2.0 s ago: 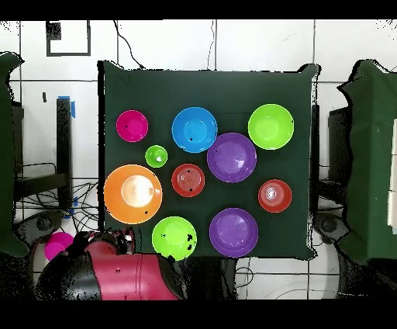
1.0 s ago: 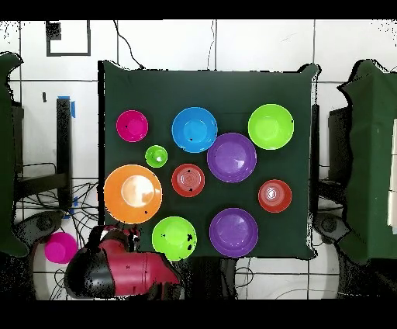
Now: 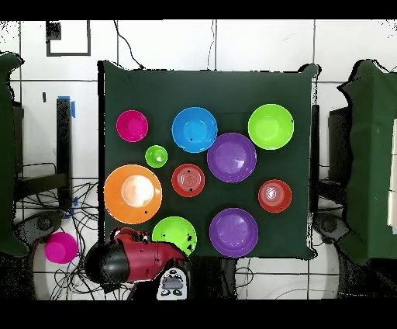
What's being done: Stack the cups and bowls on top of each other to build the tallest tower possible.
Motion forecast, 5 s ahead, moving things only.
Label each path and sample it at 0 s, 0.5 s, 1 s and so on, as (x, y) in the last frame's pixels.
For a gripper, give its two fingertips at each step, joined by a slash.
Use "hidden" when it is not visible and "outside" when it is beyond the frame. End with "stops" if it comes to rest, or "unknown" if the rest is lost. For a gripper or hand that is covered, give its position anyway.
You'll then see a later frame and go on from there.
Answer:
gripper: (132, 228)/(144, 230) (132, 228)/(144, 230) (127, 224)/(139, 225) (117, 218)/(130, 219) (111, 214)/(123, 215) (101, 210)/(113, 210) (94, 214)/(106, 214) (98, 213)/(110, 213) (99, 214)/(111, 214) (93, 217)/(106, 217) (92, 207)/(105, 208)

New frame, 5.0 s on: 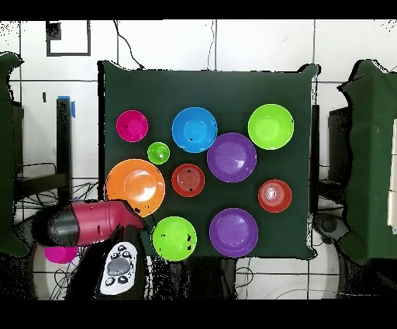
gripper: (93, 204)/(107, 205) (104, 197)/(117, 198) (112, 194)/(124, 196) (114, 192)/(126, 194) (110, 188)/(122, 190) (105, 187)/(118, 188) (105, 184)/(117, 186) (105, 182)/(117, 184) (105, 188)/(117, 189) (106, 193)/(117, 194) (108, 192)/(119, 193)

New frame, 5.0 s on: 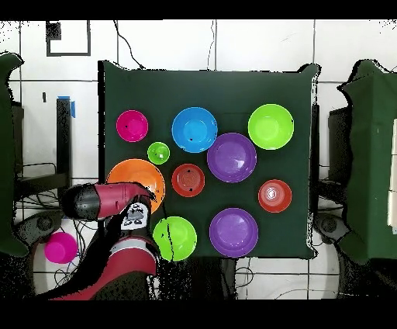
large orange bowl: (135, 188) (139, 187) (146, 187) (148, 189) (141, 192) (133, 208) (123, 215) (113, 213) (102, 208) (91, 209) (71, 212)
gripper: (107, 192)/(118, 194) (115, 189)/(121, 190) (119, 186)/(121, 186) (121, 186)/(122, 186) (112, 194)/(112, 194) (103, 205)/(103, 205) (92, 208)/(92, 208) (81, 206)/(81, 206) (71, 203)/(71, 203) (56, 203)/(56, 203) (34, 204)/(34, 204)

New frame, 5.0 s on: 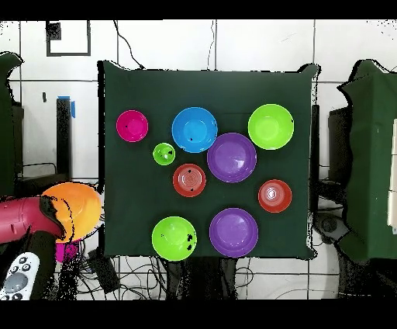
large orange bowl: (71, 212) (67, 209) (73, 203) (78, 201) (75, 203) (63, 204) (58, 201) (62, 192) (73, 189) (87, 185) (109, 186)
gripper: (36, 204)/(36, 204) (27, 200)/(27, 200) (43, 194)/(43, 194) (50, 192)/(50, 192) (46, 193)/(46, 193) (31, 193)/(31, 193) (27, 188)/(27, 188) (35, 178)/(35, 178) (48, 173)/(48, 173) (67, 170)/(67, 170) (92, 171)/(92, 171)

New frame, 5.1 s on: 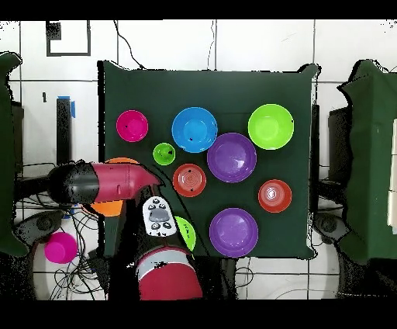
large orange bowl: (114, 187) (87, 201) (48, 207) (17, 203) (0, 214) (3, 221) (7, 229) (14, 234) (25, 239) (42, 237) (56, 232)
gripper: (92, 174)/(92, 174) (65, 195)/(65, 195) (18, 204)/(18, 204) outside outside outside outside (2, 239)/(2, 239) (20, 245)/(20, 245) (43, 240)/(43, 240) (51, 236)/(51, 236)

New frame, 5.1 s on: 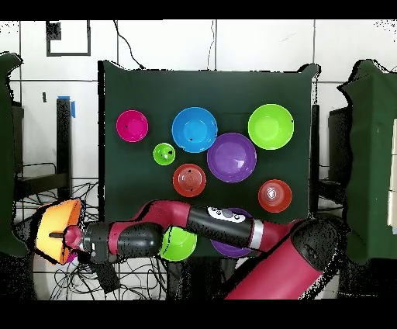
large orange bowl: (58, 231) (65, 225) (69, 226) (69, 222) (65, 212) (67, 210) (72, 211) (77, 210) (82, 207) (86, 205) (89, 204)
gripper: (52, 235)/(52, 235) (60, 227)/(60, 227) (63, 229)/(63, 229) (64, 222)/(64, 222) (61, 214)/(61, 214) (63, 211)/(63, 211) (68, 215)/(68, 215) (73, 214)/(73, 214) (78, 210)/(78, 210) (83, 208)/(83, 208) (93, 210)/(93, 210)

